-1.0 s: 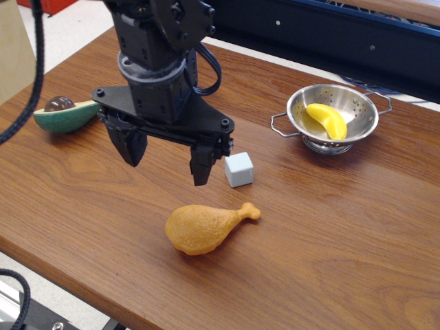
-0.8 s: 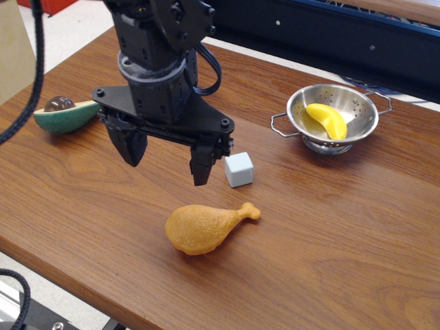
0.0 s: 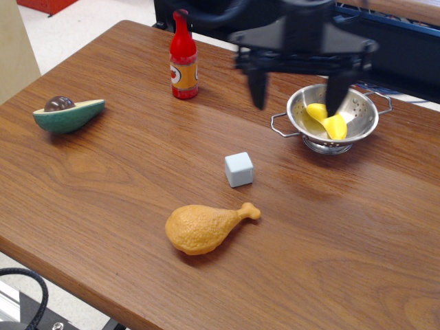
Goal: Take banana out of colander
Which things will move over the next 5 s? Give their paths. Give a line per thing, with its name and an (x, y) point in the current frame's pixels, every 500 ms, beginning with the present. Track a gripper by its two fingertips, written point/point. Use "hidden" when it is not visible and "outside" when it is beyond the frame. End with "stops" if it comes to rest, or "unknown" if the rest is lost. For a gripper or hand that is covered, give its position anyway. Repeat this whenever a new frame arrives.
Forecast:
yellow toy banana: (329, 120) (329, 120) (329, 120) (329, 120) (329, 120) (332, 118) (331, 106) (330, 97) (315, 160) (301, 243) (292, 276)
black robot gripper: (259, 109)/(331, 115) (313, 99)/(374, 99) (305, 117)/(358, 118) (309, 118)/(360, 118) (308, 132)/(357, 135) (319, 131)/(347, 131) (320, 116)/(347, 113) (318, 110)/(348, 108) (298, 172)/(335, 174) (285, 252)/(321, 261) (276, 286)/(311, 298)

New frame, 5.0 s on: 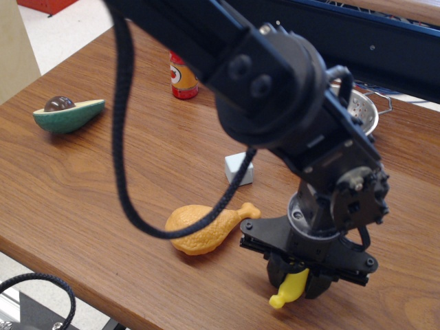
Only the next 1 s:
black robot gripper: (276, 286)/(311, 298) (262, 254)/(318, 268) (248, 222)/(325, 239)

